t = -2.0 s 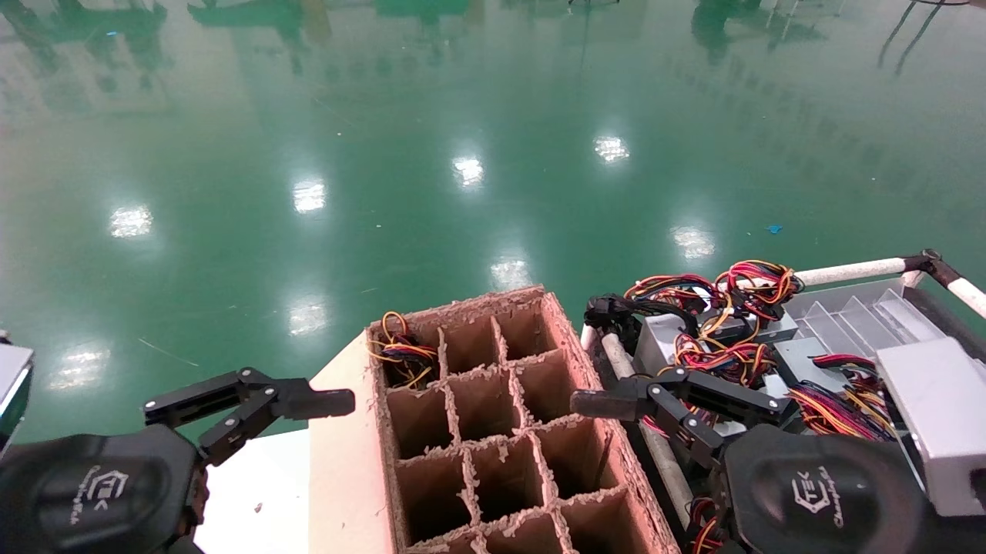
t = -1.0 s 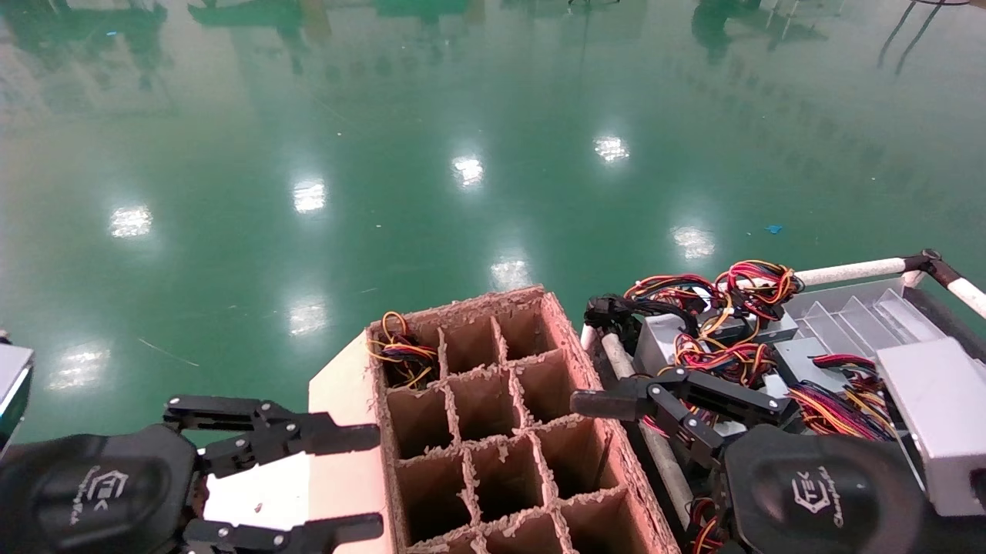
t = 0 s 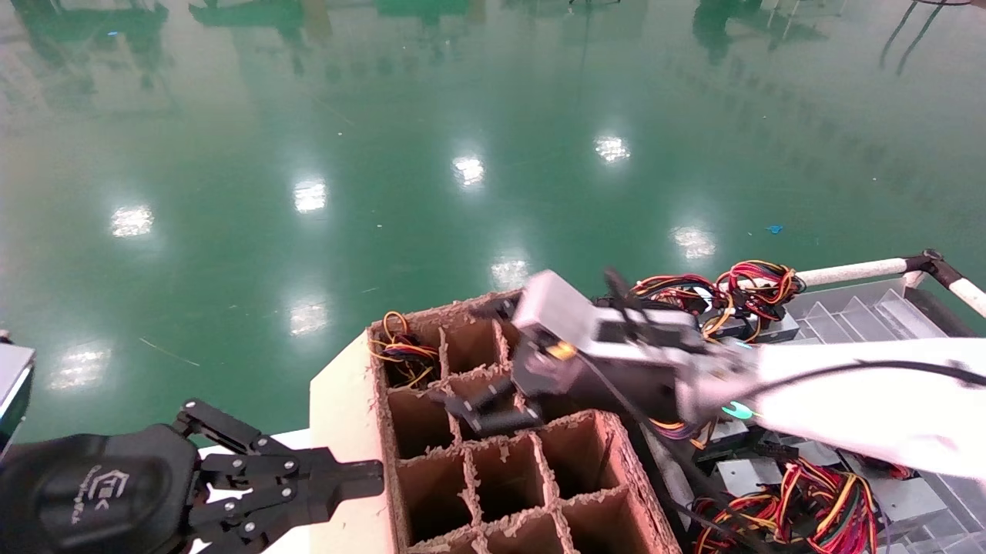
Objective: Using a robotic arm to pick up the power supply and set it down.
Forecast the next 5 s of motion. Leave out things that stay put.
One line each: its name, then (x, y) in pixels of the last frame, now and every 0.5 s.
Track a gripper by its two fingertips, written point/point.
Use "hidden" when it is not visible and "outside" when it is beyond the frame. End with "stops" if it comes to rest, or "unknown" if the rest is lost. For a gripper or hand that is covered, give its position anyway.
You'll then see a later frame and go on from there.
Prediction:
grey power supply with coloured cables: (408, 362) (408, 362) (408, 362) (408, 362) (408, 362) (414, 346) (421, 328) (430, 298) (483, 234) (678, 207) (850, 220)
robot's left gripper: (382, 478)/(382, 469) (382, 478)/(382, 469) (382, 489)/(381, 460) (374, 525)/(374, 431) outside/(360, 408) outside/(352, 400) stops
robot's right gripper: (438, 395)/(464, 329) (398, 374)/(422, 314) (401, 380)/(424, 322) (395, 382)/(415, 335) (401, 377)/(412, 354) (410, 361)/(413, 354) (421, 313)/(423, 311) (426, 249)/(428, 247) (512, 152)/(514, 150) (712, 124)/(714, 122) (945, 133)/(948, 130)

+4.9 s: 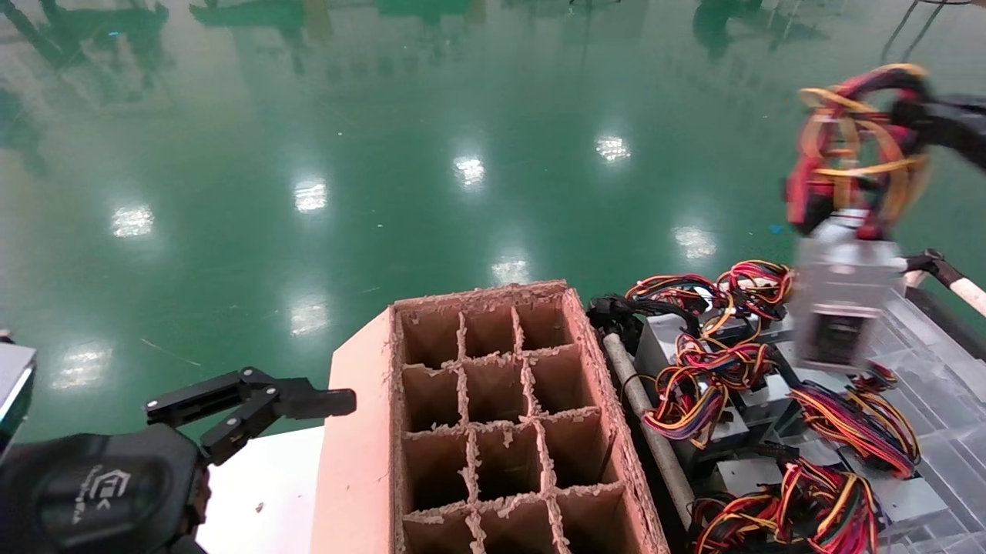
grey power supply with coloured cables: (850, 220) hidden hidden hidden hidden (971, 522) (969, 521) (970, 526) hidden hidden hidden
robot's right gripper: (898, 126)/(901, 123) outside outside outside outside outside outside outside outside outside outside

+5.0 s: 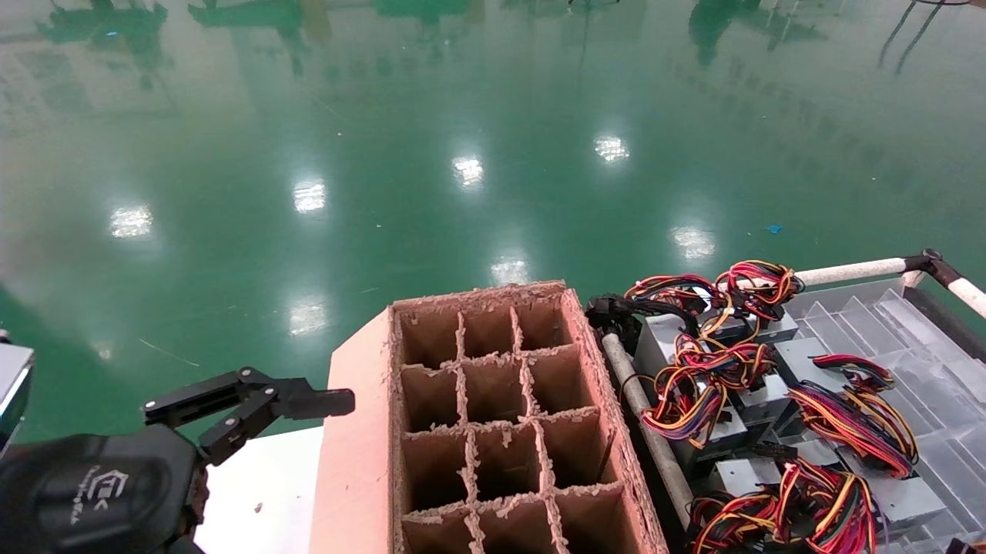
grey power supply with coloured cables: hidden hidden hidden hidden (969, 526) (966, 520) hidden hidden (954, 522) (947, 523) (928, 528)
robot's right gripper: outside outside outside outside outside outside outside outside outside outside (940, 534)/(954, 488)

